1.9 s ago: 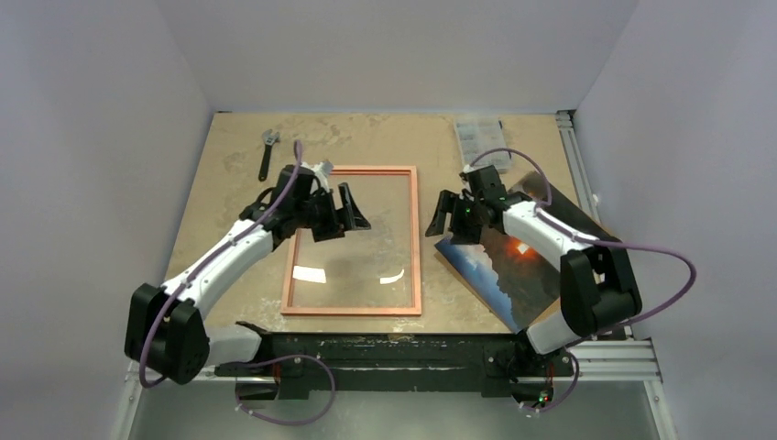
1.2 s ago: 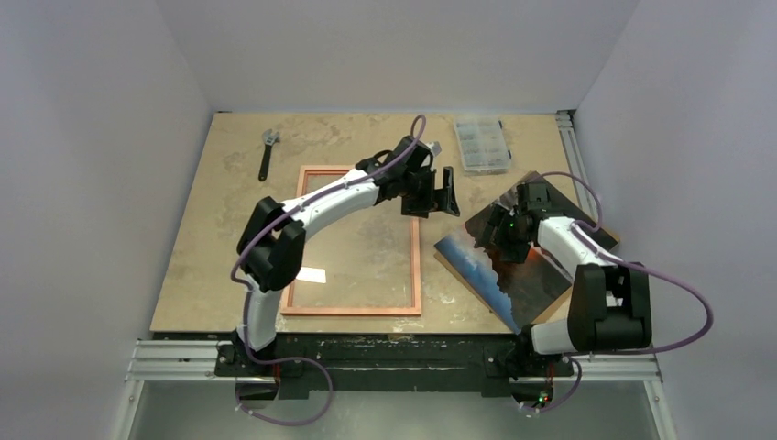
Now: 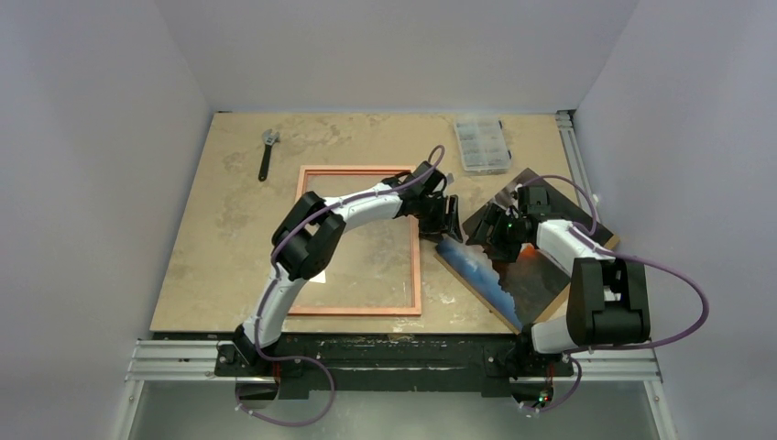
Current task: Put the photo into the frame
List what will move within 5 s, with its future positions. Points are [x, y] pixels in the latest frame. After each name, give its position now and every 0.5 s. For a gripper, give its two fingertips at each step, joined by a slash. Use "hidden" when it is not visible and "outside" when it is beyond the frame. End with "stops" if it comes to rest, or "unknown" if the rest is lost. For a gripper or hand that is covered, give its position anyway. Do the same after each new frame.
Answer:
sunset photo with white back: [524, 244] [524, 244] [524, 244] [485, 249] [438, 255] [410, 260] [393, 265] [392, 266] [391, 266] [409, 245] [448, 206]
robot's left gripper: [447, 241]/[462, 240] [453, 239]/[463, 238] [453, 244]/[453, 244] [420, 232]/[420, 232] [368, 245]/[368, 245] [321, 277]/[321, 277] [316, 287]/[322, 283] [308, 285]/[332, 271] [312, 279]/[338, 269] [315, 260]/[343, 251] [319, 192]/[350, 187]
robot's right gripper: [468, 243]/[486, 255] [466, 243]/[484, 254] [465, 243]/[483, 255] [463, 238]/[483, 250] [454, 239]/[477, 251] [448, 244]/[470, 255] [444, 259]/[466, 270] [448, 258]/[468, 271] [443, 264]/[450, 272] [451, 236]/[451, 236] [488, 157]/[488, 157]

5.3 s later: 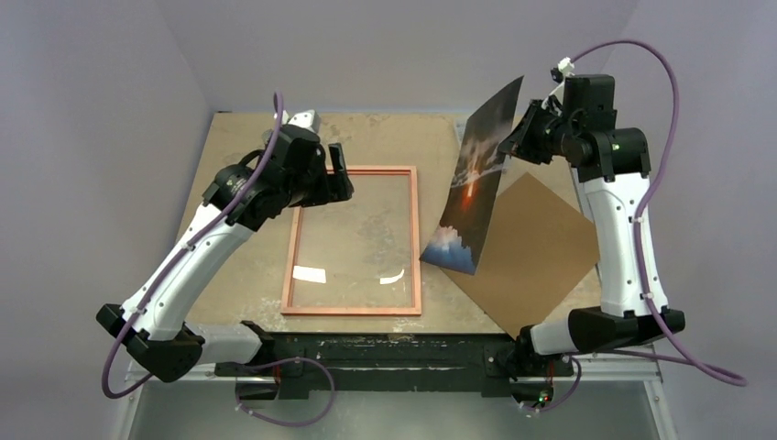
sunset photo with white back: [474, 182] [468, 180] [427, 239] [407, 254] [407, 254] [407, 254] [405, 257] [402, 262] [400, 266] [396, 266] [380, 269]
robot's left gripper: [319, 192]/[350, 188] [316, 204]/[347, 199] [304, 204]/[335, 198] [313, 220]/[342, 214] [337, 278]/[360, 266] [349, 274]/[370, 260] [354, 262]/[375, 249] [337, 237]/[361, 226] [317, 253]/[342, 243] [330, 264]/[350, 256] [334, 261]/[353, 253]
robot's right gripper: [500, 145]/[500, 145] [474, 136]/[474, 136] [376, 213]/[383, 211] [376, 203]/[402, 208] [443, 210]/[466, 223] [433, 208]/[451, 221] [437, 240]/[452, 252] [443, 254]/[462, 266] [450, 251]/[471, 261] [438, 253]/[453, 264] [430, 251]/[445, 260]

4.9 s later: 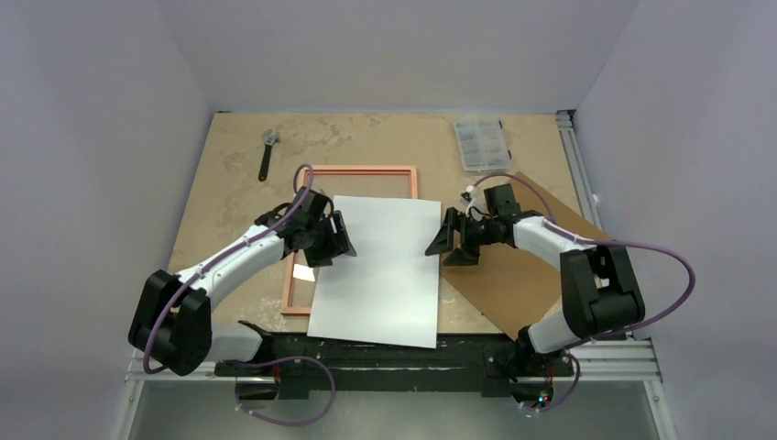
sunset photo with white back: [380, 269] [380, 269] [375, 267] [376, 257] [379, 237] [377, 237] [368, 251] [362, 252] [357, 249] [356, 245] [356, 242]
robot's left gripper: [334, 261]/[353, 253] [334, 261]/[353, 253] [335, 261]/[353, 253] [331, 256]/[349, 248] [316, 207]/[337, 199] [317, 193]/[339, 185] [324, 204]/[346, 196] stops
robot's right gripper: [427, 253]/[442, 262] [435, 264]/[444, 274] [426, 268]/[428, 270] [426, 249]/[426, 249] [422, 217]/[422, 217] [420, 212]/[420, 212] [423, 256]/[425, 258] [417, 249]/[419, 252] [404, 246]/[406, 249] [393, 237]/[393, 237] [393, 232]/[393, 232]

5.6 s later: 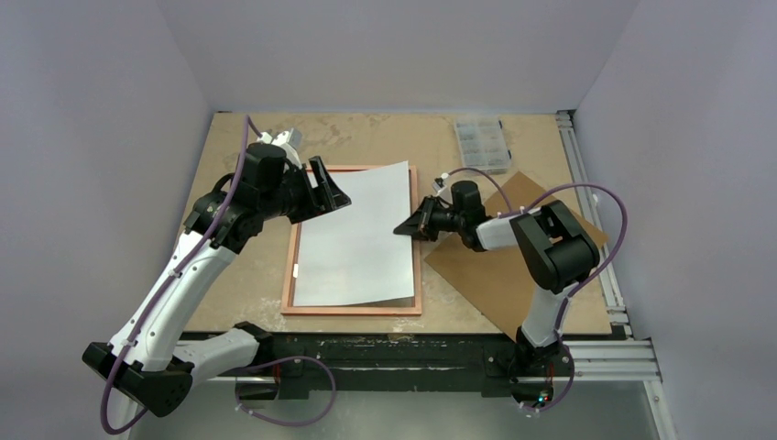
robot's right gripper: [395, 231]/[395, 231] [393, 236]/[393, 237] [397, 215]/[415, 222] [409, 233]/[426, 238] [423, 251]/[430, 253] [422, 259]/[429, 260] [424, 264]/[432, 265] [415, 270]/[424, 271] [409, 271]/[418, 270] [401, 273]/[414, 272] [394, 269]/[408, 268]

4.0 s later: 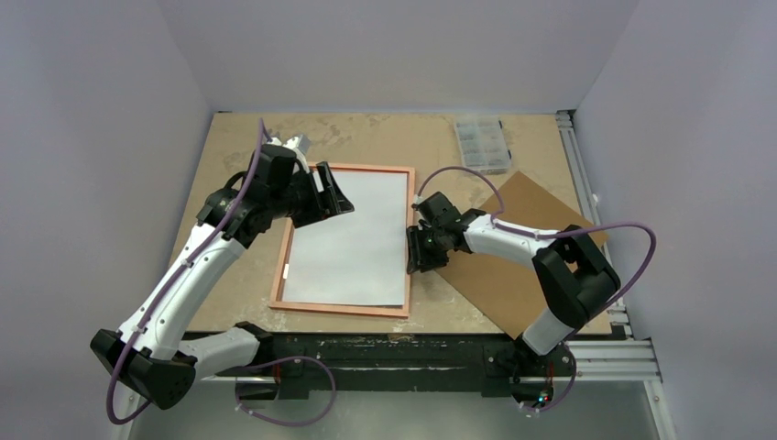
sunset photo with white back: [348, 237] [345, 237] [344, 237] [344, 237] [342, 236] [336, 232] stops
wooden picture frame: [347, 238] [344, 237] [344, 237] [344, 237] [342, 236] [335, 232] stops
robot's left gripper: [328, 214]/[350, 207] [329, 216]/[350, 208] [331, 218]/[353, 211] [331, 221]/[354, 214] [332, 222]/[354, 214] [330, 219]/[353, 212] [348, 225]/[377, 216] [414, 230]/[444, 228] [428, 227]/[460, 229] [430, 229]/[461, 231] [442, 233]/[472, 235]
robot's right gripper: [409, 271]/[418, 270] [401, 273]/[414, 272] [394, 269]/[407, 268] [385, 266]/[410, 260] [384, 260]/[412, 257] [368, 244]/[395, 241] [416, 249]/[444, 254] [476, 242]/[505, 259] [537, 252]/[562, 279] [547, 275]/[566, 303] [537, 269]/[554, 298]

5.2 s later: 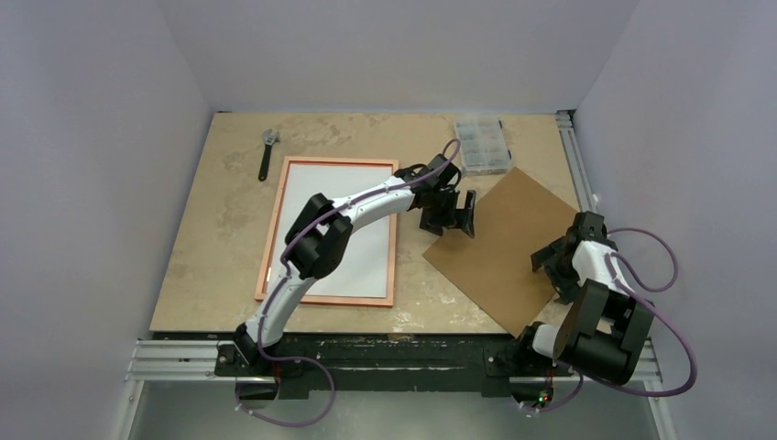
brown backing board: [515, 248] [514, 248] [513, 246] [512, 246] [512, 246] [511, 243] [494, 240] [463, 239] [430, 238] [398, 237] [398, 237]
robot's left gripper: [446, 234]/[474, 235] [455, 232]/[482, 234] [441, 228]/[470, 231] [441, 228]/[469, 230] [447, 229]/[473, 229] [451, 222]/[477, 225] [434, 240]/[461, 244] [396, 251]/[427, 255] [348, 256]/[385, 256] [334, 261]/[367, 258] [337, 265]/[368, 261]
robot's right gripper: [534, 269]/[553, 297] [529, 266]/[548, 294] [525, 265]/[544, 293] [525, 266]/[544, 293] [525, 265]/[543, 293] [524, 265]/[543, 292] [520, 258]/[537, 283] [478, 241]/[501, 259] [432, 242]/[457, 254] [440, 232]/[464, 244] [424, 241]/[443, 253]

